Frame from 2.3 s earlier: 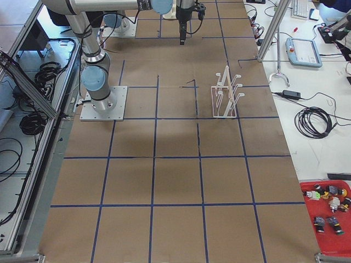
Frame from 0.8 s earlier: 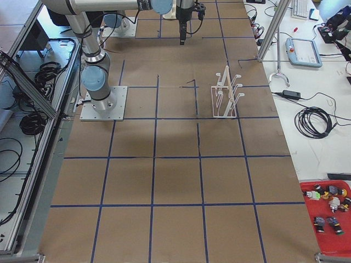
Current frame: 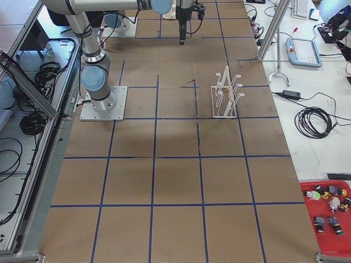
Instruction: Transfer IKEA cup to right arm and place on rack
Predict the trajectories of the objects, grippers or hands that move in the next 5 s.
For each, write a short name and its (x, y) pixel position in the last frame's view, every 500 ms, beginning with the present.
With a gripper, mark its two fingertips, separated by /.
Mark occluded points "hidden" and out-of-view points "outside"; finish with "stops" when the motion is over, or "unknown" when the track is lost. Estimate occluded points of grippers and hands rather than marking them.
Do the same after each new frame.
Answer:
robot's left gripper: outside outside outside outside outside/(192, 2) (188, 4)/(188, 10) (184, 6)/(184, 12) (182, 8)/(182, 13) (183, 11)/(183, 14) (186, 10)/(187, 10) outside
robot's right gripper: (182, 34)/(182, 44) (182, 34)/(182, 45) (182, 34)/(182, 45) (182, 34)/(182, 45) (183, 34)/(182, 45) (185, 33)/(184, 43) (185, 31)/(184, 42) (185, 33)/(181, 44) (194, 24)/(189, 37) (196, 14)/(191, 29) (197, 4)/(191, 20)

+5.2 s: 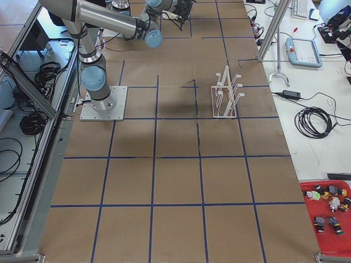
light blue cup: hidden hidden hidden hidden hidden (201, 6) (198, 9) (197, 11) (197, 13) stops
robot's left gripper: outside outside outside outside (207, 1)/(207, 1) (196, 7)/(196, 7) (193, 11)/(193, 11) (192, 15)/(192, 15) stops
robot's right gripper: (196, 4)/(190, 19) (194, 9)/(188, 24) (193, 10)/(187, 26) (191, 10)/(185, 25) (191, 11)/(185, 26) (191, 13)/(185, 27) (192, 14)/(185, 28) (194, 10)/(187, 24) (195, 9)/(188, 23) (199, 11)/(192, 24) (203, 11)/(195, 25)

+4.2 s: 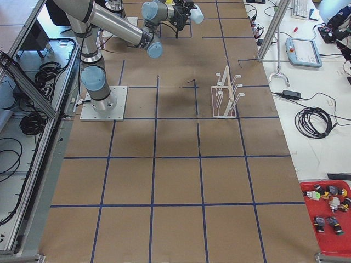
light blue cup: (196, 14) (197, 15) (197, 16) (197, 16) (197, 16) (197, 16) (197, 16) (198, 17) (198, 17) (202, 18) (211, 19)
robot's left gripper: (192, 15)/(191, 15) (192, 15)/(192, 15) (192, 15)/(191, 15) (192, 15)/(191, 15) (192, 15)/(192, 15) (192, 15)/(192, 16) (192, 15)/(192, 15) (194, 15)/(193, 15) (197, 13)/(190, 14) (201, 6)/(190, 9) outside/(197, 1)
robot's right gripper: (197, 10)/(190, 24) (201, 11)/(194, 25) (202, 11)/(195, 25) (201, 11)/(194, 25) (201, 11)/(194, 25) (201, 11)/(194, 24) (201, 13)/(195, 22) (200, 12)/(195, 22) (201, 12)/(196, 22) (203, 12)/(198, 22) (214, 14)/(209, 24)

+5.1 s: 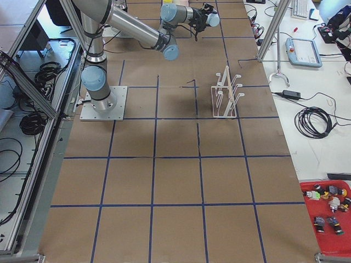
light blue cup: (212, 20) (222, 28) (232, 37) (236, 47) (238, 57) (240, 67) (240, 74) (238, 78) (237, 81) stops
robot's left gripper: outside outside outside outside outside outside outside outside outside (169, 4)/(170, 9) (167, 7)/(168, 13)
robot's right gripper: (216, 14)/(212, 25) (226, 16)/(224, 29) (232, 30)/(233, 41) (245, 45)/(247, 55) (249, 59)/(251, 68) (244, 64)/(246, 74) (240, 67)/(242, 76) (239, 63)/(242, 75) (240, 60)/(242, 73) (239, 42)/(242, 55) (227, 21)/(226, 38)

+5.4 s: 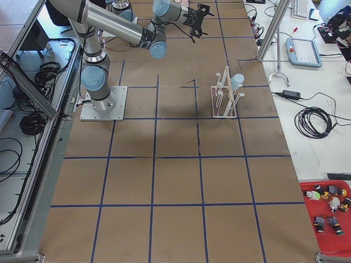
robot's left gripper: (167, 9)/(168, 14) (167, 11)/(167, 12) (171, 5)/(171, 5) outside outside outside outside outside outside (206, 2)/(206, 2) (201, 9)/(200, 9)
robot's right gripper: (214, 17)/(209, 34) (203, 18)/(195, 34) (202, 18)/(194, 33) (201, 16)/(194, 32) (201, 11)/(195, 27) (202, 11)/(196, 27) (202, 11)/(196, 26) (202, 10)/(196, 26) (200, 10)/(195, 26) (198, 11)/(192, 26) (197, 11)/(191, 25)

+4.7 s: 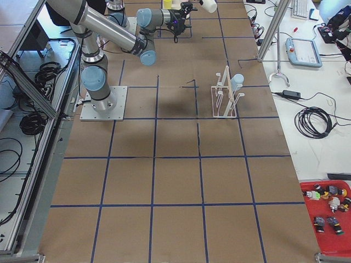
white cup: (208, 4) (205, 8) (204, 11) (203, 13) (203, 15) stops
robot's left gripper: (204, 5)/(204, 5) (200, 10)/(200, 10) (198, 14)/(198, 14) stops
robot's right gripper: (197, 11)/(192, 26) (197, 12)/(191, 26) (201, 11)/(194, 25) (205, 13)/(198, 26) (208, 13)/(201, 26) (209, 12)/(202, 24) (209, 11)/(202, 24) (210, 11)/(203, 24) (210, 11)/(203, 24) stops

